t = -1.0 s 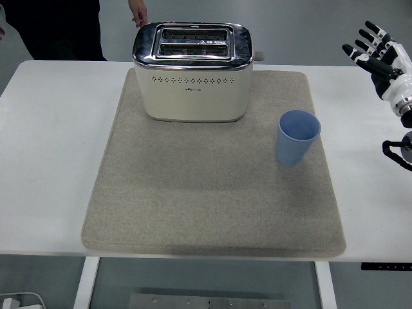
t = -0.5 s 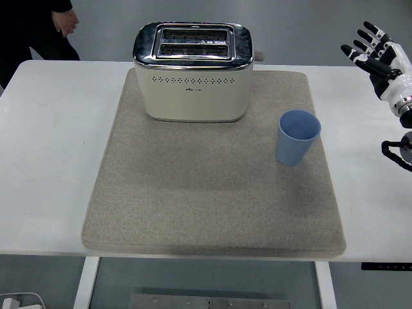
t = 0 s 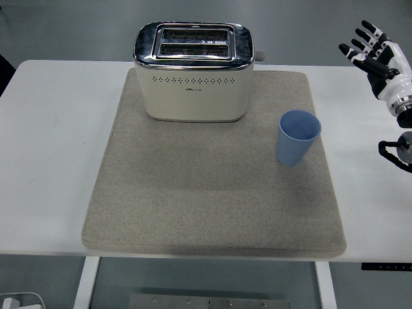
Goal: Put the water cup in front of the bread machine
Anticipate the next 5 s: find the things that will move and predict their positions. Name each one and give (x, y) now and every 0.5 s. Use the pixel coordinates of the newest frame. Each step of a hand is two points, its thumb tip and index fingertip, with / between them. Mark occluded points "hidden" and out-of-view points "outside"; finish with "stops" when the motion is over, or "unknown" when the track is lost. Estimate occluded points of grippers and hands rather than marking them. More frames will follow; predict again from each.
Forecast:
blue plastic cup: (297, 136) (297, 136) (297, 136) (297, 136) (297, 136) (297, 136) (296, 136) (292, 135) (284, 130) (278, 120) (217, 127)
black and white robot hand: (340, 46)/(362, 22) (355, 29)/(382, 5) (360, 34)/(382, 14) (370, 67)/(390, 37) (351, 125)/(364, 87) (323, 156)/(331, 116) (298, 155)/(307, 113) (283, 146)/(291, 104) (272, 142)/(279, 100) (266, 130)/(271, 89) (205, 135)/(210, 96)

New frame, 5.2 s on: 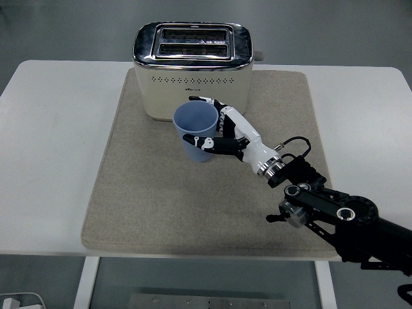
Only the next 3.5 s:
blue plastic cup: (196, 130) (185, 131) (189, 140) stops
black and white robot hand: (183, 136)/(189, 98) (172, 140)/(180, 98) (173, 137)/(182, 93) (191, 127)/(199, 83) (238, 115)/(247, 70) (294, 98)/(310, 59) (345, 62)/(372, 36) (323, 61)/(347, 41)

